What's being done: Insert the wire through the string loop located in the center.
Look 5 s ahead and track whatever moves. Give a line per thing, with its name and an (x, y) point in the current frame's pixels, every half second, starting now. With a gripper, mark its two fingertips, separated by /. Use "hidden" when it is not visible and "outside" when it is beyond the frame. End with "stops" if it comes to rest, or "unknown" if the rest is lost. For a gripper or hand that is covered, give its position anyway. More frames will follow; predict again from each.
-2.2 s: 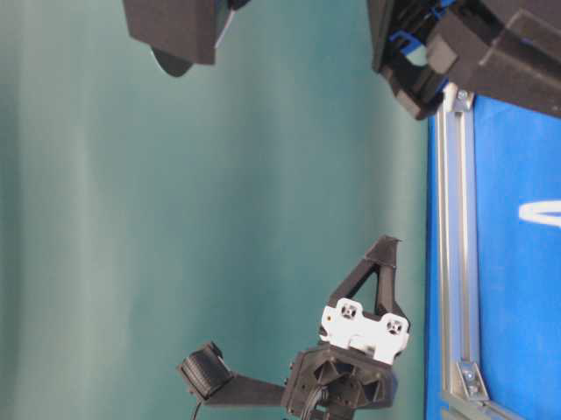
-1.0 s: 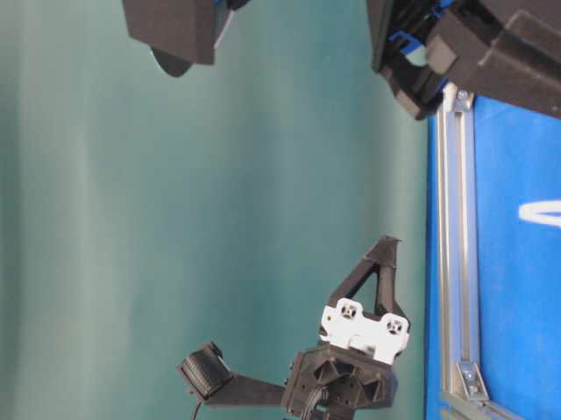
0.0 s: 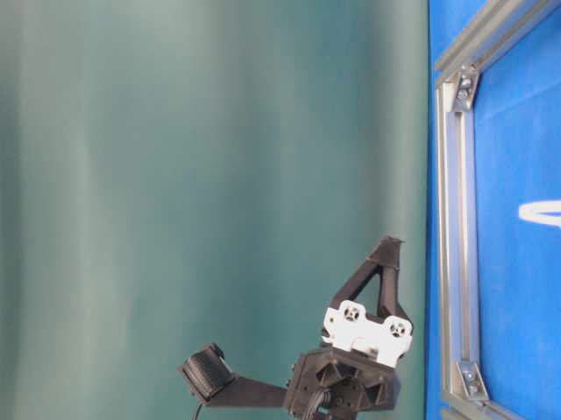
black wire with USB plug: hidden hidden (544, 127) (544, 127) (544, 127) (545, 132) (547, 158) (550, 185) (551, 214) (551, 232) (551, 232)
left gripper: (401, 241)/(394, 238) (402, 242)/(395, 239) (403, 242)/(396, 240) (404, 242)/(397, 240) (404, 242)/(397, 240) (404, 242)/(397, 240) (404, 242)/(397, 240) (404, 243)/(397, 240) (406, 245)/(399, 243) (417, 254)/(409, 251) (442, 272)/(432, 268)
right gripper: outside outside (537, 66)/(549, 60) (537, 66)/(549, 60) (537, 66)/(549, 60) (538, 73)/(549, 66) (541, 105)/(553, 98) (545, 139)/(556, 132) (547, 176)/(557, 169) (548, 199)/(558, 192) (548, 199)/(558, 192)

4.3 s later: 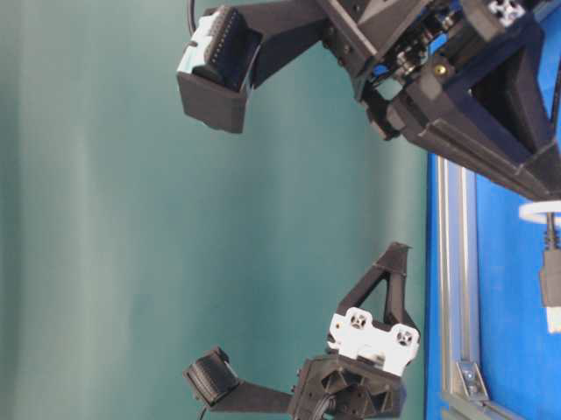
left gripper: (408, 247)/(401, 244) (432, 265)/(423, 261) (457, 284)/(446, 278) (482, 303)/(469, 296) (508, 304)/(494, 287) (534, 306)/(519, 277) (559, 308)/(545, 268) (559, 306)/(545, 267) (559, 305)/(545, 267) (559, 301)/(547, 267) (559, 291)/(550, 268)

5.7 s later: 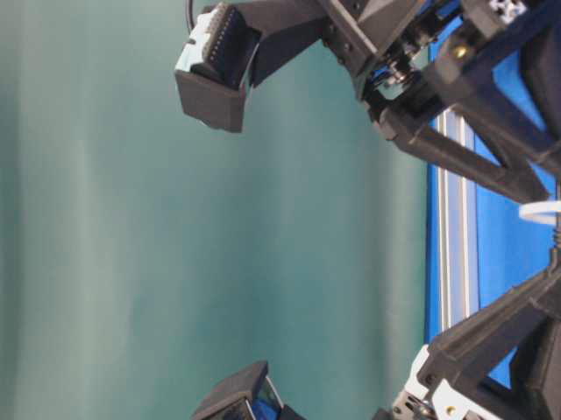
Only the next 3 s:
black wire with USB plug: (558, 236) (554, 260) (550, 284) (558, 391) hidden hidden hidden
left gripper: (559, 276)/(556, 270) (559, 322)/(554, 317) (559, 369)/(552, 365) outside outside outside outside
right gripper: (541, 199)/(559, 178) (540, 197)/(559, 170) (539, 196)/(559, 161) (540, 197)/(559, 162) (541, 198)/(559, 163) (538, 202)/(559, 170) (527, 206)/(559, 174)

